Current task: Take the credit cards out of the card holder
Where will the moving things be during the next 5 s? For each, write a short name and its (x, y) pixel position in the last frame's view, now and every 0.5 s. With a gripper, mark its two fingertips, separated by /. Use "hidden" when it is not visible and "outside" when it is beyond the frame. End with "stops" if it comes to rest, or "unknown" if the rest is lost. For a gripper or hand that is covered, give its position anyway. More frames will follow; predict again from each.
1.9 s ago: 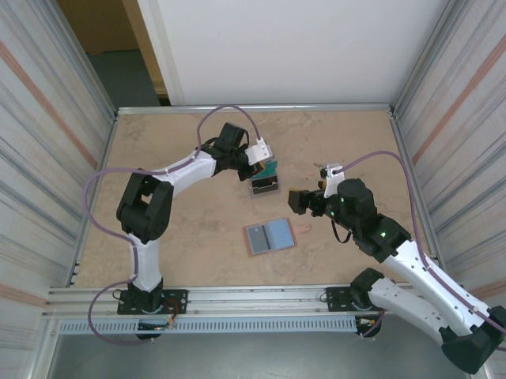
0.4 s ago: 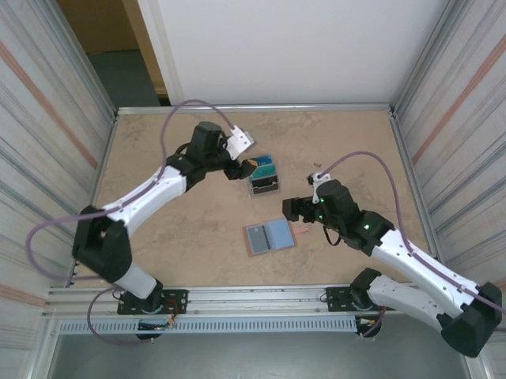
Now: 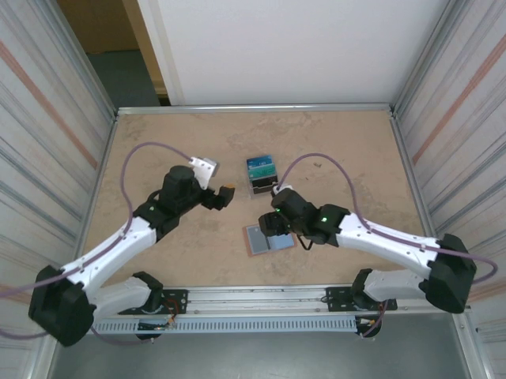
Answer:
robot's left gripper: (205, 172)/(231, 185) (182, 198)/(209, 199) (183, 209)/(209, 208) (184, 209)/(210, 208) (188, 209)/(214, 209) (208, 205)/(236, 214) (224, 204)/(250, 215) (226, 206)/(252, 218) (226, 207)/(252, 218) (227, 211)/(252, 222) (228, 211)/(254, 221)
robot's right gripper: (265, 220)/(286, 213) (252, 239)/(264, 233) (250, 243)/(262, 236) (251, 243)/(262, 237) (256, 239)/(263, 237) (264, 229)/(270, 228) (281, 228)/(289, 227) (296, 225)/(304, 225) (320, 215)/(331, 218) (308, 215)/(319, 219) (276, 223)/(284, 224)

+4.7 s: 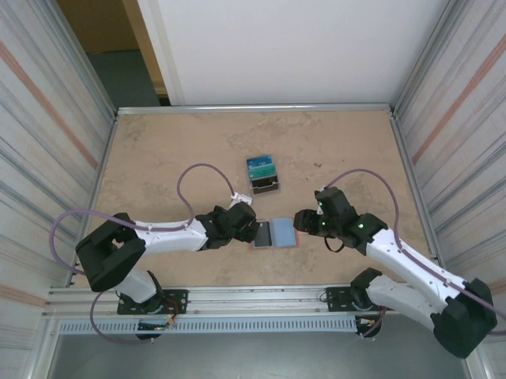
black credit card: (263, 235) (263, 234) (263, 234) (263, 234) (264, 233) (264, 233) (263, 233) (267, 232) stops
robot's right gripper: (297, 219)/(309, 222) (270, 224)/(278, 224) (265, 227)/(270, 227) (269, 229)/(272, 229) (272, 230)/(274, 230) (269, 231)/(271, 231) (268, 230)/(269, 230) (272, 229)/(272, 229) (280, 227)/(280, 227) stops

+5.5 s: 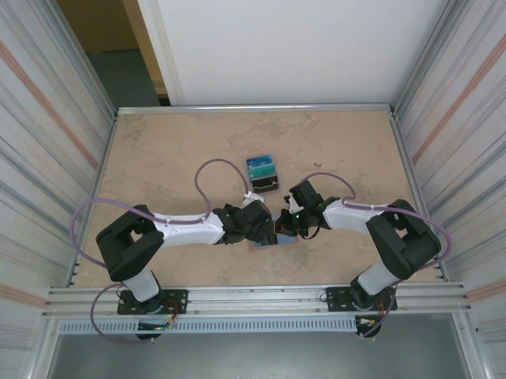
black credit card: (269, 233) (265, 233) (266, 232) (267, 230) (272, 229) (274, 231) (272, 230) (273, 230) (286, 223) (296, 215) (292, 212)
robot's left gripper: (235, 212)/(260, 223) (225, 214)/(250, 224) (226, 213)/(252, 222) (227, 213)/(253, 222) (230, 212)/(255, 223) (234, 211)/(259, 223) (235, 210)/(259, 223) (235, 210)/(259, 223) (235, 210)/(259, 223) (230, 207)/(255, 220) (232, 199)/(256, 207)
robot's right gripper: (276, 230)/(276, 230) (271, 230)/(271, 230) (270, 229)/(270, 229) (273, 225)/(273, 225) (278, 224)/(278, 224) (280, 226)/(280, 226) (276, 224)/(278, 225) (276, 225)/(276, 225) (291, 219)/(291, 219) (304, 209)/(304, 209) (301, 204)/(301, 204)

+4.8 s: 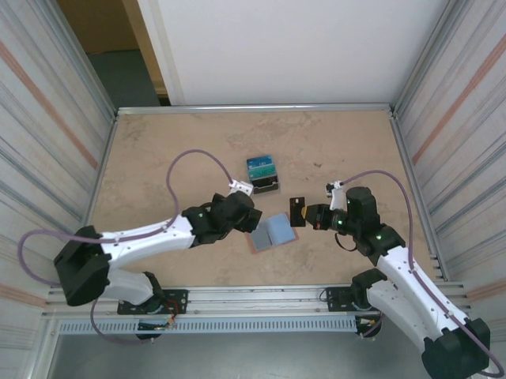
black credit card: (297, 212) (284, 212) (274, 217) (270, 224) (265, 220) (257, 204) (258, 196) (262, 201) (265, 208) (264, 198) (263, 183)
robot's left gripper: (229, 199)/(255, 210) (244, 197)/(263, 207) (260, 194)/(267, 213) (267, 221)/(267, 221) (262, 218)/(262, 219) (251, 204)/(251, 204) (253, 196)/(253, 196) (246, 190)/(255, 201) (256, 192)/(262, 210) (264, 205)/(264, 206) (259, 182)/(259, 183)
robot's right gripper: (304, 209)/(304, 209) (291, 208)/(291, 208) (277, 212)/(277, 212) (274, 219)/(274, 218) (275, 215)/(282, 207) (273, 204)/(281, 198) (261, 202)/(263, 198) (266, 205)/(266, 205) (270, 216)/(270, 216) (270, 214)/(274, 208) (281, 202)/(303, 192)

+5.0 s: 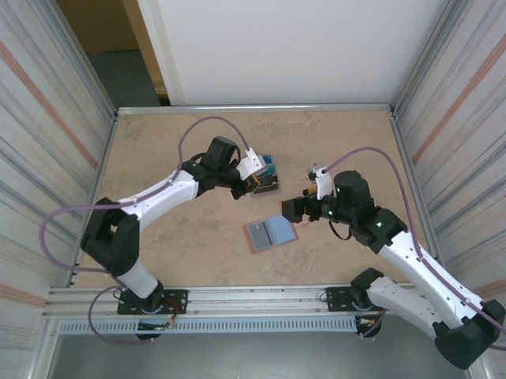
robot's left gripper: (259, 182)/(259, 182) (265, 170)/(266, 171) (266, 174)/(267, 174) (265, 174)/(267, 178) (262, 170)/(266, 177) (227, 171)/(248, 190) (194, 189)/(222, 196) (193, 192)/(220, 197) (193, 193)/(221, 198) (194, 194)/(221, 198) (197, 192)/(225, 199)
robot's right gripper: (282, 201)/(304, 192) (310, 189)/(336, 187) (311, 193)/(339, 194) (310, 194)/(337, 195) (302, 199)/(328, 199) (278, 222)/(293, 218) (259, 238)/(269, 233) (255, 242)/(267, 235) (253, 243)/(265, 236) (254, 241)/(265, 235) (262, 230)/(265, 229)

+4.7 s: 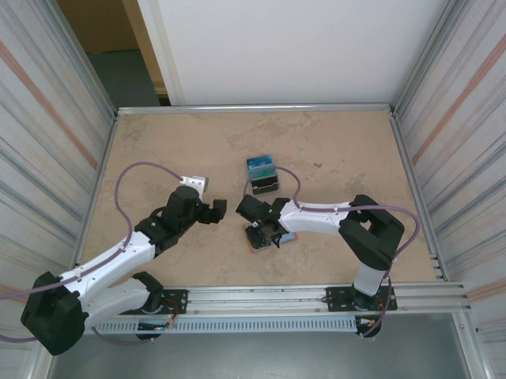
pink card holder with blue sleeves: (271, 232) (274, 229) (276, 226) (277, 224) (278, 224) (279, 224) (279, 224) (280, 224) stops
robot's left gripper: (194, 194)/(221, 199) (205, 191)/(232, 201) (229, 198)/(253, 211) (231, 198)/(256, 210) (236, 204)/(260, 216) (237, 204)/(260, 217) (249, 201)/(272, 216) (266, 201)/(287, 219) (263, 203)/(286, 219) (237, 204)/(262, 215) (236, 207)/(261, 218)
robot's right gripper: (256, 239)/(264, 234) (263, 228)/(265, 228) (264, 225)/(269, 225) (275, 220)/(276, 220) (272, 223)/(274, 224) (281, 219)/(289, 220) (308, 215)/(315, 217) (321, 209)/(328, 212) (316, 214)/(321, 216) (297, 219)/(302, 220) (282, 218)/(284, 218)

